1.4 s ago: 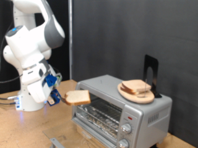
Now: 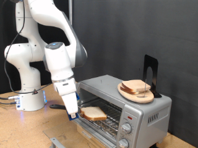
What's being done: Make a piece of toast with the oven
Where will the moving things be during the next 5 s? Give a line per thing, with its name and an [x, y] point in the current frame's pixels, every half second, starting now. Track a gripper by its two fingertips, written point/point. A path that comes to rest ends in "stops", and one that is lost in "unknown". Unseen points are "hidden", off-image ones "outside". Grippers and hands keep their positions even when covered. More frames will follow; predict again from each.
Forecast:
slice of white bread: [93, 113] [90, 112] [87, 110] [89, 107] [95, 102] [101, 102] [97, 107] [98, 107] [101, 107] [102, 106] [103, 106]
slotted spatula with blue grip block: [76, 113] [71, 110] [67, 107] [68, 103] [73, 98] [78, 98] [70, 104] [70, 104] [71, 102] [69, 101] [62, 100]
gripper: [73, 116]/[72, 112] [73, 111]/[70, 108] [64, 108]/[62, 105] [63, 107]/[61, 104] [69, 101]/[68, 97] [75, 101]/[74, 97] [69, 107]/[68, 102] [62, 108]/[61, 104] [65, 106]/[64, 101] [73, 106]/[73, 102] [72, 107]/[71, 103]

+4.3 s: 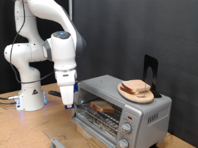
slotted spatula with blue grip block: [72, 101] [65, 101] [58, 100] [53, 97] [54, 85] [57, 79] [75, 72] [95, 67] [103, 67] [104, 72] [103, 76]
gripper: [70, 106]/[70, 101] [75, 107]/[75, 102] [61, 106]/[60, 101] [51, 103]/[50, 99] [53, 91]/[52, 87] [53, 84]/[52, 80] [73, 76]/[72, 71] [91, 70]/[90, 67] [101, 69]/[100, 67] [101, 74]/[100, 71] [102, 76]/[100, 70]

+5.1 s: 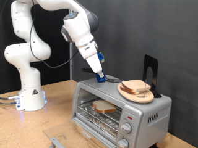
gripper: [102, 76]/[100, 70] [97, 70]/[95, 64] [87, 73]/[89, 61] [68, 75]/[74, 60] [49, 77]/[57, 62] [43, 79]/[53, 62] [30, 97]/[42, 79] [27, 99]/[38, 81] [18, 116]/[29, 97] [16, 128]/[28, 109] [22, 134]/[33, 116]

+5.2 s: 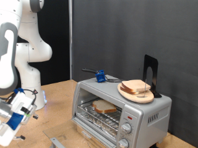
glass oven door with grey handle: [77, 141] [78, 137] [78, 133] [79, 129] [87, 119] [95, 113] [97, 112] stops
gripper: [24, 137]/[36, 119] [41, 138]/[52, 121] [53, 133]/[62, 116] [55, 113]/[60, 95] [66, 102]/[71, 83] [77, 100]/[82, 83] [74, 101]/[80, 83] [58, 104]/[66, 86] [64, 98]/[70, 80] [74, 103]/[79, 84] [89, 109]/[95, 90]

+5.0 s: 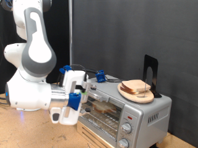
gripper: [89, 109]/[95, 90] [103, 124]/[109, 104] [102, 126]/[109, 105] [109, 144]/[115, 122] [106, 146]/[111, 124] outside/[101, 138] outside/[105, 144] outside/[113, 139] outside/[118, 135] outside/[121, 133] outside/[121, 132]

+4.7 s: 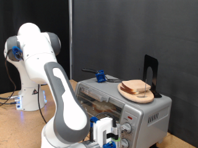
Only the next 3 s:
gripper: outside/[121, 132] outside/[121, 132] outside/[123, 137] [123, 146]/[123, 143] stops

